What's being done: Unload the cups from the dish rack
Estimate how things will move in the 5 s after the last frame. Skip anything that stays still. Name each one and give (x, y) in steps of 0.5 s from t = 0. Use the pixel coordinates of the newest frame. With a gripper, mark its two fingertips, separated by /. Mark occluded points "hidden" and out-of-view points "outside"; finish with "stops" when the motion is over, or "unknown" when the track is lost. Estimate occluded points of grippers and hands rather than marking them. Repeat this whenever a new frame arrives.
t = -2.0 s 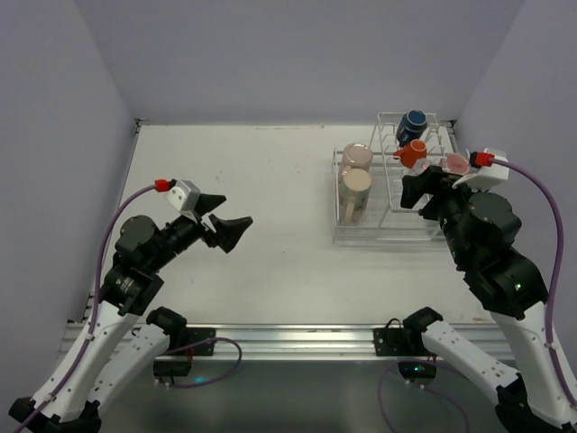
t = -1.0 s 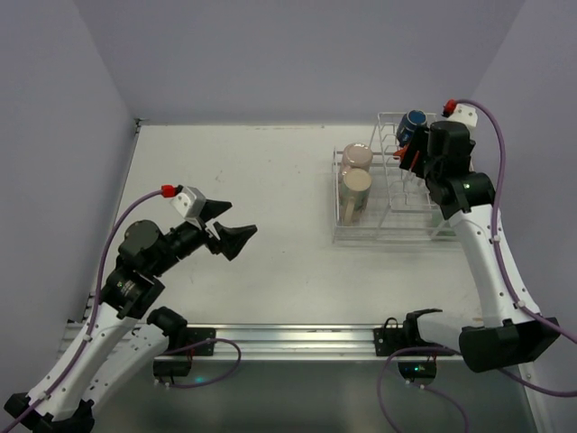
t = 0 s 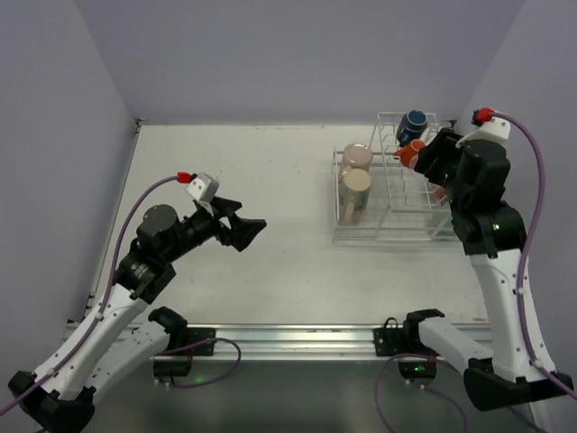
clear glass cup: hidden (318, 187) (287, 196) (281, 201) (265, 230) hidden hidden (275, 258) stops
robot's left gripper: (242, 205)/(265, 223) (273, 207)/(277, 215) (280, 207)/(282, 212) (280, 208)/(280, 208) (266, 235)/(266, 235) (284, 258)/(284, 258) (275, 263)/(286, 271) (270, 240)/(296, 257) (230, 217)/(261, 233) (229, 222)/(260, 239) (232, 221)/(262, 239)
robot's right gripper: (423, 150)/(443, 157) (316, 176)/(325, 176) (285, 188)/(290, 188) (278, 195)/(284, 197) (311, 205)/(336, 204) (351, 212)/(381, 211) (361, 213)/(392, 214) (380, 185)/(414, 190) (405, 141)/(432, 149) (403, 141)/(428, 148) (404, 146)/(428, 153)

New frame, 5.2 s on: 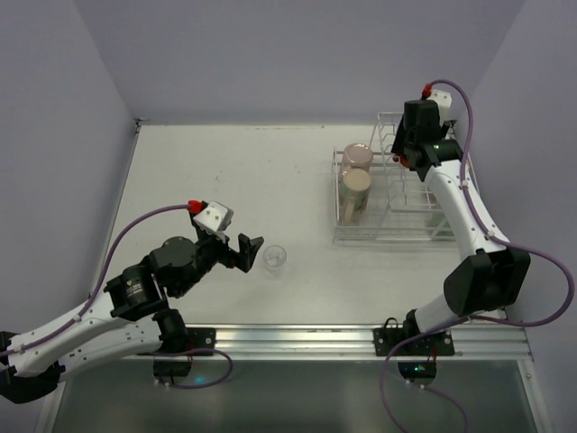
small orange mug: (412, 154) (411, 153) (379, 174) (335, 207) (324, 215) (304, 217) (284, 215) hidden (242, 259) stops
robot's left gripper: (232, 221)/(262, 239) (236, 222)/(266, 240) (280, 220)/(302, 241) (300, 216)/(315, 230) (314, 217)/(323, 224) (318, 218)/(318, 218) (270, 227)/(270, 227) (244, 255)/(244, 255) (253, 265)/(253, 265) (248, 263)/(258, 267) (252, 225)/(271, 231)
robot's right gripper: (406, 145)/(426, 151) (416, 136)/(437, 143) (371, 164)/(384, 167) (332, 200)/(334, 199) (322, 209)/(322, 207) (317, 208)/(317, 205) (328, 214)/(338, 209) (336, 220)/(357, 217) (342, 220)/(365, 218) (346, 216)/(370, 214) (375, 177)/(401, 181)

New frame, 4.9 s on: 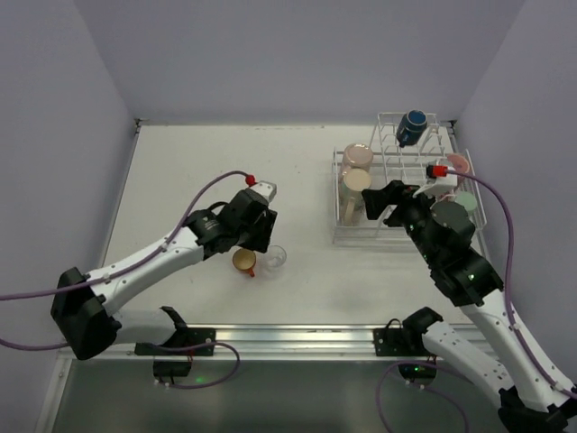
dark blue mug: (411, 127) hidden (411, 127) (411, 127) (398, 140) (368, 168) (323, 202) (312, 204) (266, 196) hidden (204, 254)
robot's left gripper: (251, 237)/(268, 242) (229, 206)/(254, 218) (233, 214)/(258, 227) (233, 214)/(258, 227) (236, 214)/(260, 226) (268, 202)/(285, 214) (300, 207)/(308, 215) (305, 209)/(305, 209) (259, 205)/(259, 205) (206, 237)/(206, 237) (213, 254)/(214, 254)
robot's right gripper: (365, 190)/(390, 191) (400, 132)/(428, 141) (398, 111)/(429, 120) (403, 119)/(429, 126) (408, 115)/(431, 122) (358, 161)/(370, 164) (319, 195)/(321, 194) (305, 197)/(306, 197) (303, 209)/(311, 208) (319, 218)/(335, 213) (331, 223)/(349, 217)

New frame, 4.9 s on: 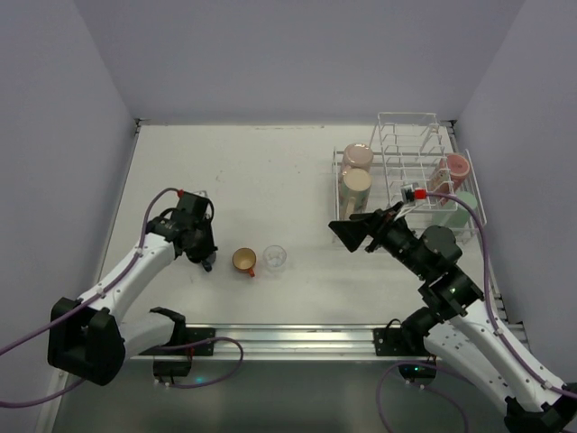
tall cream patterned mug: (354, 193) (354, 193) (354, 193) (354, 193) (354, 193) (354, 193) (354, 193) (354, 193) (354, 193) (354, 184) (336, 175)
robot's left gripper: (212, 254)/(212, 254) (213, 254)/(216, 254) (200, 245)/(224, 243) (203, 195)/(233, 200) (229, 215)/(252, 234) (238, 226)/(261, 249) (243, 233)/(265, 257) (243, 232)/(266, 256) (241, 231)/(265, 254) (241, 229)/(265, 251) (247, 227)/(272, 245)
robot's right gripper: (330, 222)/(349, 216) (332, 220)/(353, 216) (340, 200)/(365, 198) (323, 183)/(352, 184) (323, 172)/(357, 179) (340, 176)/(371, 190) (347, 173)/(375, 189) (345, 171)/(372, 186) (346, 172)/(369, 184) (348, 162)/(374, 174) (336, 149)/(364, 160)

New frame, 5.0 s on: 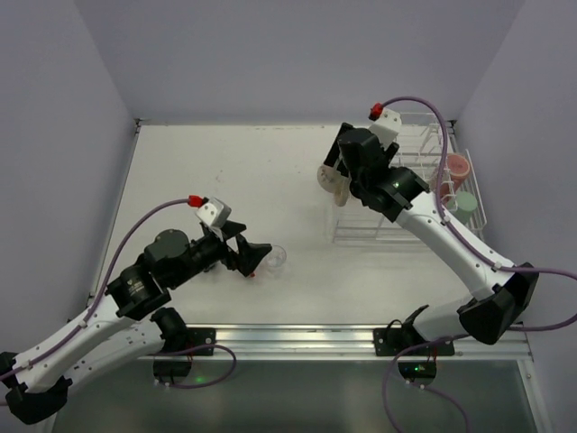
tall cream patterned mug: (338, 175) (302, 181) (295, 190) (272, 182) (239, 180) (182, 188) (176, 180) (173, 173) (171, 166) stops
robot's left gripper: (246, 227)/(271, 246) (262, 209)/(286, 219) (271, 192)/(286, 194) (265, 189)/(266, 189) (243, 176)/(245, 176) (188, 183)/(190, 182) (184, 173)/(185, 172) (181, 166)/(183, 166) (169, 160)/(191, 154) (181, 137)/(211, 129) (221, 195)/(246, 206)
robot's right gripper: (338, 148)/(366, 160) (307, 161)/(330, 166) (305, 173)/(322, 175) (293, 165)/(299, 171) (286, 182)/(298, 187) (296, 202)/(314, 200) (289, 221)/(310, 214) (286, 221)/(309, 215) (296, 207)/(324, 203) (305, 179)/(338, 179) (301, 144)/(334, 152)

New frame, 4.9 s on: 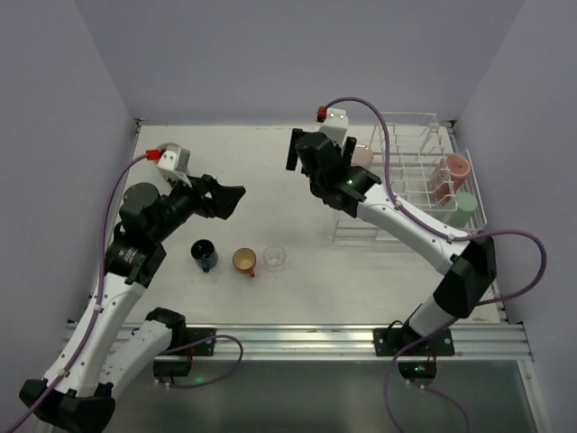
pale pink glossy mug: (356, 162) (356, 162) (356, 162) (356, 162) (356, 162) (356, 162) (356, 162) (358, 164) (361, 164) (361, 158) (361, 151)
robot's left gripper: (217, 182)/(243, 189) (237, 220)/(260, 240) (229, 225)/(255, 246) (229, 227)/(256, 248) (230, 227)/(256, 248) (230, 227)/(256, 248) (229, 226)/(256, 247) (230, 227)/(256, 247) (231, 227)/(258, 247) stops
robot's right gripper: (298, 152)/(332, 157) (324, 137)/(350, 154) (341, 150)/(360, 173) (348, 149)/(370, 167) (348, 146)/(372, 160) (350, 149)/(374, 163) (352, 150)/(375, 164) (342, 155)/(366, 164) (352, 158)/(376, 168) (351, 159)/(378, 166) (342, 143)/(371, 145)

